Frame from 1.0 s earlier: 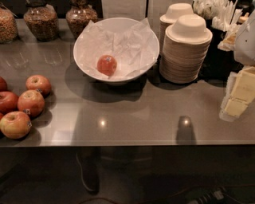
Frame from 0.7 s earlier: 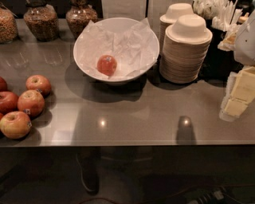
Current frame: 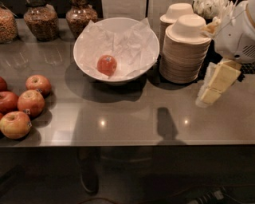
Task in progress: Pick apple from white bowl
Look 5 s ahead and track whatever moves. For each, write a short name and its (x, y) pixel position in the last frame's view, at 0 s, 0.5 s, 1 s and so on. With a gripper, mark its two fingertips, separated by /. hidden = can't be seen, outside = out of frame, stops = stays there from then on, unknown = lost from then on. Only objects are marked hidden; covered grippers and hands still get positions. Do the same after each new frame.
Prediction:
robot gripper: (201, 105)/(201, 33) (169, 88)/(166, 18) (150, 78)/(146, 10) (140, 73)/(136, 8) (132, 72)/(130, 10) (124, 69)/(122, 15) (114, 65)/(113, 26) (109, 61)/(107, 36) (109, 67)/(107, 35) (109, 72)/(106, 38) (108, 76)/(105, 44)

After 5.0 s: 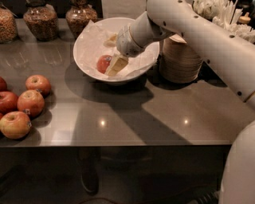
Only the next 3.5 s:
red apple with sticker: (106, 65) (106, 65) (107, 65) (107, 65) (107, 65) (108, 63) (110, 55) (112, 50)
robot gripper: (108, 76)/(105, 44) (109, 76)/(105, 45) (109, 76)/(106, 47) (109, 76)/(106, 50) (108, 76)/(105, 52) (109, 73)/(106, 51) (111, 67)/(109, 43) (112, 62)/(110, 37)

